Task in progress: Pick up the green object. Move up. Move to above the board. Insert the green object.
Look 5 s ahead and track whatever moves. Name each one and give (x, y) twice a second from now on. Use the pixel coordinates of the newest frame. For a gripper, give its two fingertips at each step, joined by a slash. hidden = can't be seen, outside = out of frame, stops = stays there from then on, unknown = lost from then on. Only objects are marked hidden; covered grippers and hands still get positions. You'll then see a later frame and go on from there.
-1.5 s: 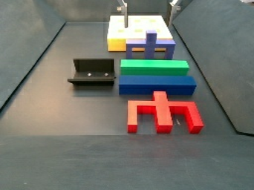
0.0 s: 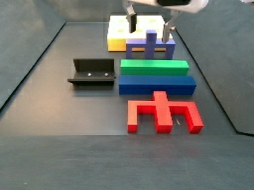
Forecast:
gripper: (133, 31)/(163, 40) (137, 39)/(158, 52) (142, 47)/(151, 63) (154, 48)/(160, 63) (154, 54)/(158, 69) (156, 57)/(157, 72) (156, 58)/(157, 73) (158, 58)/(159, 73) (162, 58)/(164, 73) (165, 57)/(167, 72) (165, 62)/(167, 77)

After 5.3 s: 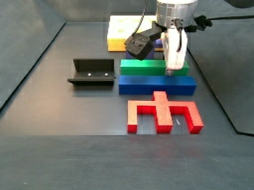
green rectangular bar: (154, 67) (156, 67) (157, 67) (157, 67) (157, 62) (159, 54) hidden hidden hidden hidden hidden
gripper: (165, 63)/(167, 78) (165, 67)/(166, 73) (167, 66)/(168, 73) (166, 66)/(167, 73) (168, 60)/(169, 66) (174, 34)/(176, 40) outside outside outside outside outside

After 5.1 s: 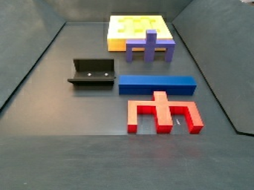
green rectangular bar: hidden hidden hidden hidden (145, 2) (146, 8) (146, 15) (149, 19) stops
gripper: outside outside outside outside outside (138, 2)/(147, 2) (139, 11)/(148, 11) (142, 16)/(151, 16) stops

